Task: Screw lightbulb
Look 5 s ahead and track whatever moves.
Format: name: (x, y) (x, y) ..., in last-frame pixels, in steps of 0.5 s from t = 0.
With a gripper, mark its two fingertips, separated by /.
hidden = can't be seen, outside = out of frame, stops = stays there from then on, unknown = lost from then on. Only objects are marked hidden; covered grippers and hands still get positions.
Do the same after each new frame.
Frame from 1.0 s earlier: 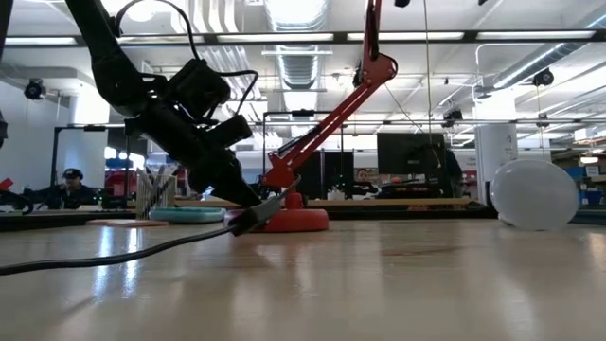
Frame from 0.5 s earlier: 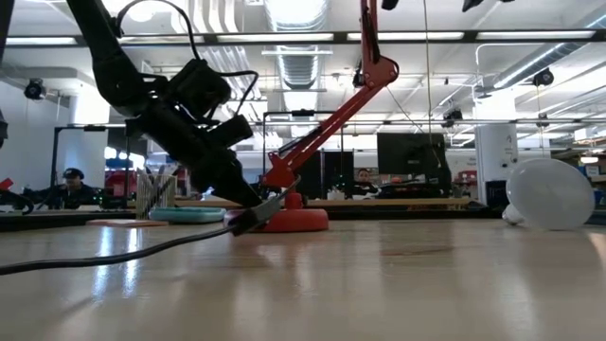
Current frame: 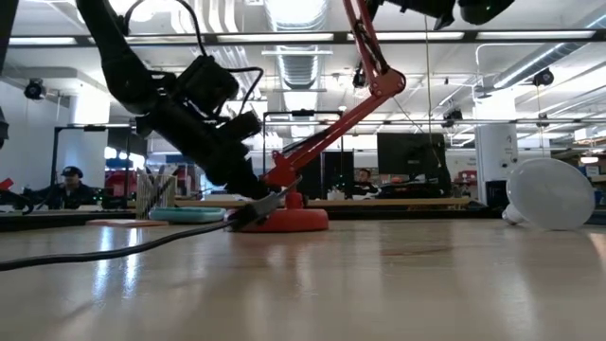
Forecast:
white light bulb: (548, 194) (520, 195) (491, 195) (458, 196) (450, 197) (460, 196) (474, 195) (511, 195) (533, 194) (533, 195) (517, 195)
left gripper: (272, 197)/(264, 193) (276, 196)/(268, 192) (281, 195)/(272, 192) (280, 206)/(272, 201) (283, 206)/(274, 201) (283, 205)/(274, 199) (283, 204)/(274, 197) (282, 200)/(273, 194) (244, 149)/(203, 148) (217, 87)/(169, 108) (203, 42)/(155, 77)

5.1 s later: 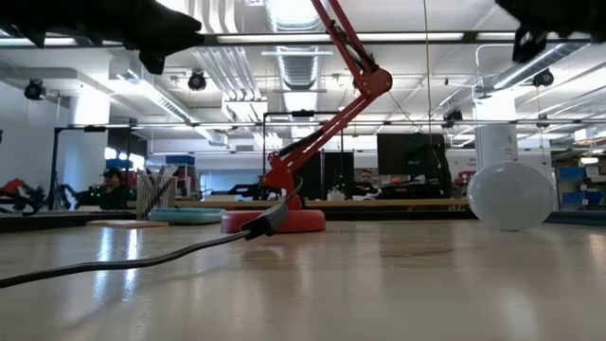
white light bulb: (510, 195) (472, 196) (453, 197) (470, 196) (487, 196) (505, 195) (525, 195) (520, 195) (495, 195) (467, 196) (455, 196)
left gripper: (204, 39)/(156, 73) (203, 27)/(158, 58) (176, 48)/(136, 92) (174, 70)/(133, 105) (172, 92)/(130, 119) (169, 114)/(127, 133) (169, 121)/(127, 139) (170, 134)/(127, 150) (170, 147)/(124, 157) (169, 160)/(123, 162) (168, 168)/(123, 167)
right gripper: (518, 62)/(494, 0) (496, 92)/(482, 24) (502, 115)/(468, 73) (503, 122)/(466, 89) (504, 128)/(465, 106) (506, 135)/(464, 122) (502, 135)/(477, 110) (494, 122)/(487, 94) (494, 127)/(488, 93) stops

